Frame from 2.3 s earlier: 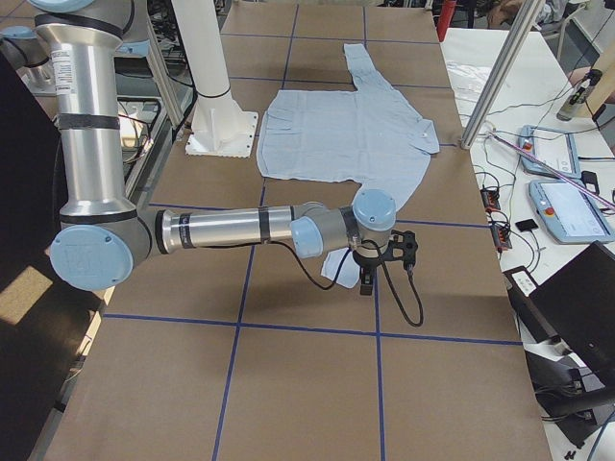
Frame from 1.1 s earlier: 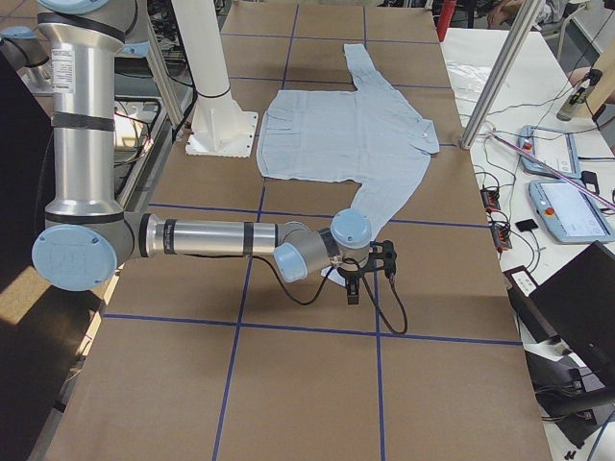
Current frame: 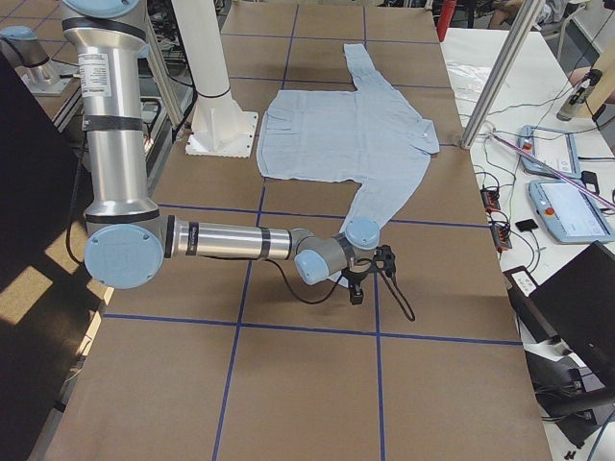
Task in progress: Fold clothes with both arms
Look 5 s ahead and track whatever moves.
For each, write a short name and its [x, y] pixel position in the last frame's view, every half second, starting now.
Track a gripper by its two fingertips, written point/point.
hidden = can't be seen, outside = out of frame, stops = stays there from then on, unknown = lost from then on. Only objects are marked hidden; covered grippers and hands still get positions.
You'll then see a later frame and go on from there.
light blue shirt: [350, 146] [350, 146] [350, 146] [350, 146] [350, 145] [349, 144] [349, 140] [348, 137] stops
robot's right gripper: [349, 274]/[353, 300] [348, 275]/[352, 298] [347, 278]/[351, 298] [350, 280]/[351, 288] [355, 272]/[355, 272] [356, 244]/[356, 244] [357, 183]/[357, 183] [382, 134]/[382, 134] [391, 98]/[391, 98] [384, 90]/[384, 90] [383, 84]/[379, 95]

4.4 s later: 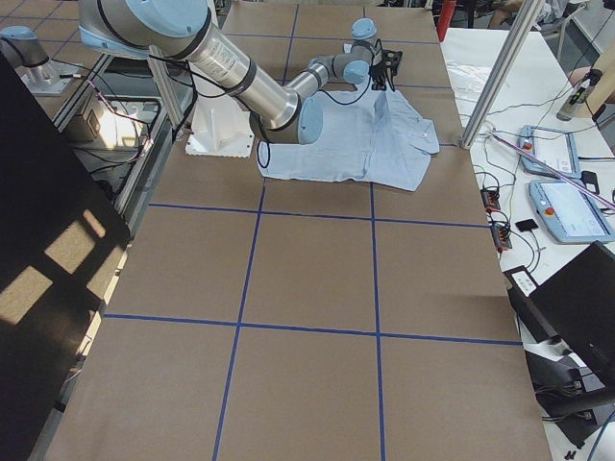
robot's left gripper: outside outside/[354, 1] [372, 5]/[368, 12] [369, 24]/[367, 30] [353, 32]/[353, 37] [345, 38]/[346, 43] [344, 41]/[345, 46] [345, 42]/[346, 46] [345, 45]/[345, 46] [348, 43]/[348, 43] [370, 47]/[370, 47]
robot's right gripper: [384, 90]/[384, 90] [383, 86]/[380, 94] [385, 72]/[378, 90] [382, 85]/[374, 104] [380, 94]/[372, 113] [378, 94]/[371, 114] [377, 96]/[370, 116] [376, 95]/[369, 116] [376, 96]/[369, 117] [376, 96]/[368, 117] [378, 104]/[370, 125]

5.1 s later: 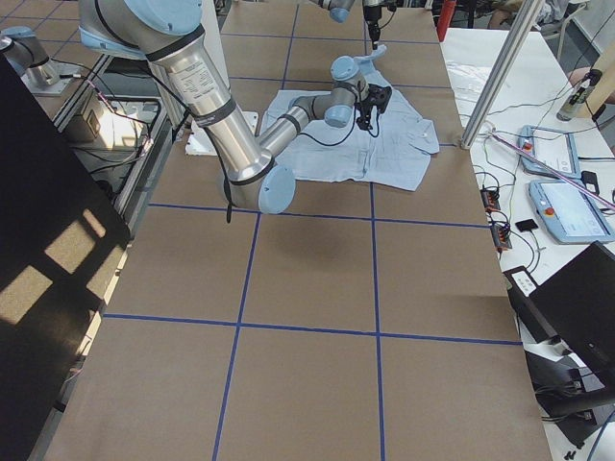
robot's left gripper: [377, 53]/[377, 53] [379, 93]/[379, 93] [371, 125]/[371, 125] [363, 134]/[363, 134] [357, 127]/[364, 130] [346, 106]/[351, 108] [347, 98]/[350, 101] stops
robot's right gripper: [380, 110]/[372, 131] [389, 134]/[381, 156] [390, 148]/[382, 171] [389, 153]/[381, 176] [383, 154]/[375, 176] [344, 146]/[336, 166] [301, 147]/[292, 163] [280, 161]/[269, 176] [275, 167]/[265, 180] [271, 173]/[269, 177] [267, 175]/[267, 175]

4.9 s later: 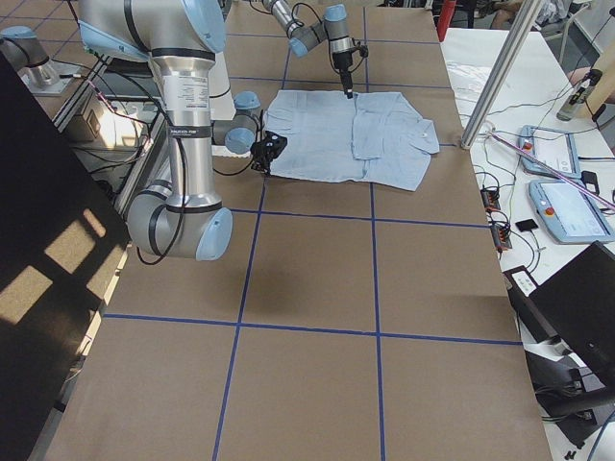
light blue shirt: [347, 137] [346, 139] [344, 140] [344, 140] [344, 140] [344, 140] [346, 140] [355, 139] [363, 139] [370, 139] [376, 139]
robot's left gripper: [348, 95]/[350, 99] [335, 84]/[338, 88] [302, 86]/[308, 92] [280, 89]/[286, 98] [274, 91]/[280, 100] [275, 95]/[277, 99] [275, 94]/[275, 94] [284, 83]/[284, 83] [318, 65]/[318, 65] [346, 58]/[346, 58] [368, 66]/[368, 66]
robot's right gripper: [269, 174]/[269, 175] [262, 177]/[262, 177] [260, 177]/[260, 177] [260, 177]/[260, 177] [260, 177]/[260, 177] [260, 177]/[260, 177] [261, 174]/[261, 174] [277, 162]/[277, 162] [305, 147]/[305, 147] [337, 147]/[337, 147] [366, 157]/[366, 157]

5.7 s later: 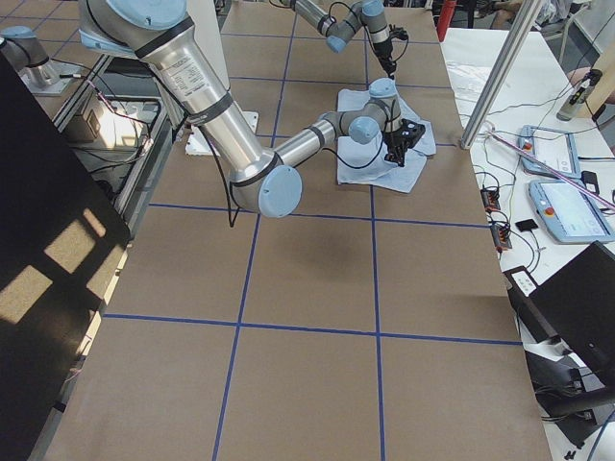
robot's left gripper: [392, 80]/[392, 80] [398, 84]/[398, 84] [399, 87]/[399, 87] [400, 88]/[401, 89] [400, 75]/[407, 81] [396, 69]/[401, 74] stops
robot's right gripper: [401, 166]/[401, 166] [409, 172]/[409, 172] [410, 180]/[410, 180] [410, 181]/[409, 182] [408, 173]/[402, 182] [382, 163]/[371, 181] [359, 163]/[348, 181] [347, 169]/[336, 186] [346, 172]/[337, 188] [344, 178]/[341, 183] [343, 171]/[343, 171]

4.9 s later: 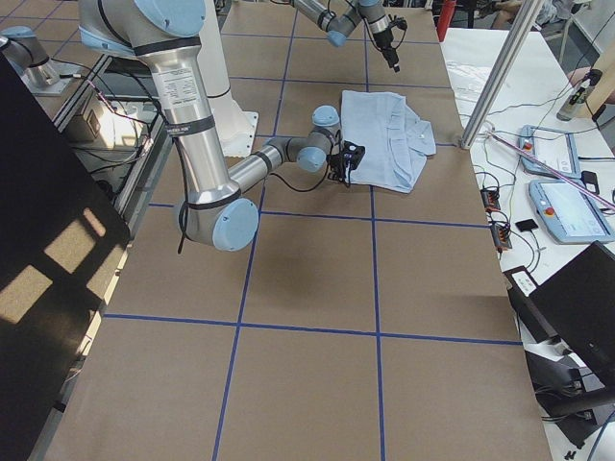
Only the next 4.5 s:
light blue shirt: [384, 141] [359, 150] [335, 156] [313, 159] [298, 161] [298, 161] [299, 161] [300, 161] [305, 159] [320, 153]
robot's left gripper: [393, 68]/[397, 72] [390, 64]/[394, 67] [374, 62]/[379, 64] [358, 69]/[364, 69] [334, 89]/[342, 90] [315, 102]/[324, 104] [309, 108]/[317, 110] [309, 111]/[316, 115] [316, 113]/[318, 114] [342, 103]/[342, 103]
robot's right gripper: [345, 175]/[345, 175] [319, 167]/[319, 167] [263, 155]/[262, 155] [229, 140]/[227, 142] [254, 132]/[241, 143] [308, 140]/[290, 156] [323, 154]/[305, 171] stops

